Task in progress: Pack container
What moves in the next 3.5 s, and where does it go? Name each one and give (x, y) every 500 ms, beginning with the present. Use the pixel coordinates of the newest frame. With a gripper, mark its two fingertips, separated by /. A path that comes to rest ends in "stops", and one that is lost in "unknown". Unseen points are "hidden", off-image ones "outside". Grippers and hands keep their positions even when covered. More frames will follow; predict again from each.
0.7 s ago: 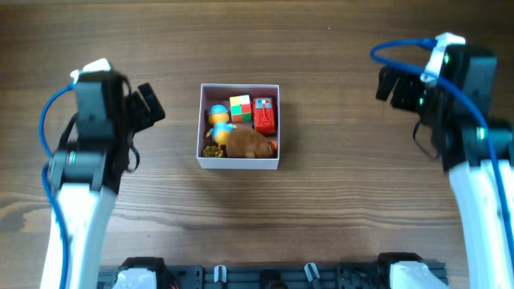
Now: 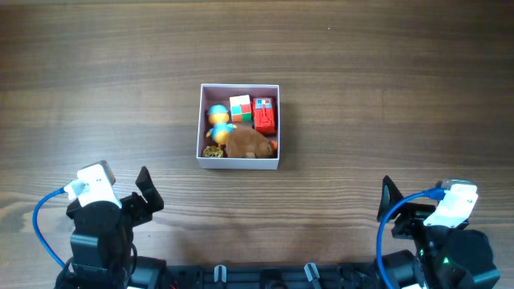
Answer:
robot's left gripper: (98, 184)/(145, 169) (98, 185)/(145, 169) (98, 185)/(145, 170) (98, 185)/(145, 170) (99, 194)/(145, 183) (139, 153)/(180, 154) stops
robot's right gripper: (387, 178)/(434, 183) (391, 183)/(437, 187) (363, 149)/(406, 146) stops

